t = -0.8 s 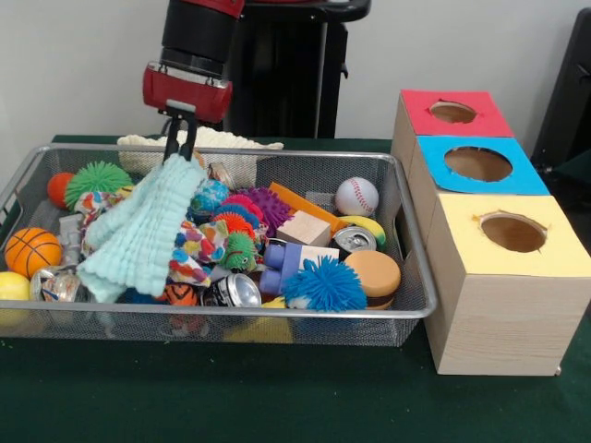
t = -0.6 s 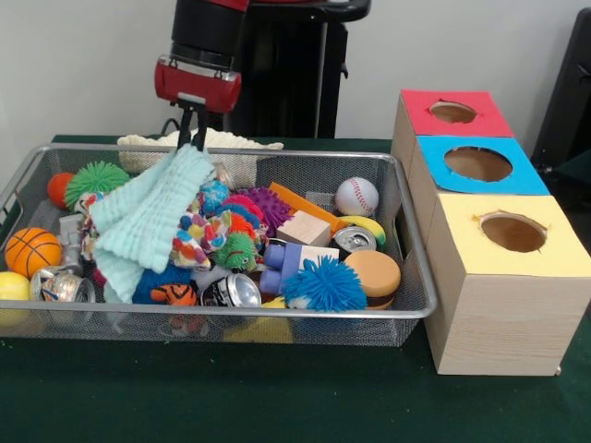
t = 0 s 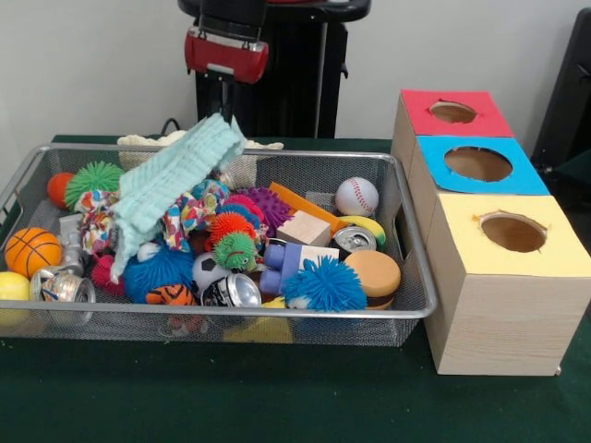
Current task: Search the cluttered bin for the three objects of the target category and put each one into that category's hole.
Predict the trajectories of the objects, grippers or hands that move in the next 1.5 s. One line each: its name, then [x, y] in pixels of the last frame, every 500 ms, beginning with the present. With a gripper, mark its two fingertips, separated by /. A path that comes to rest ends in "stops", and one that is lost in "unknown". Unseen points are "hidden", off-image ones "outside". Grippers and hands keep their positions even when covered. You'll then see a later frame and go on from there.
mint green cloth: [173, 180] [196, 150] [198, 155] [198, 162]
gripper: [210, 129]/[210, 129] [237, 100]/[237, 100] [247, 98]/[236, 95] [258, 109]/[229, 102]

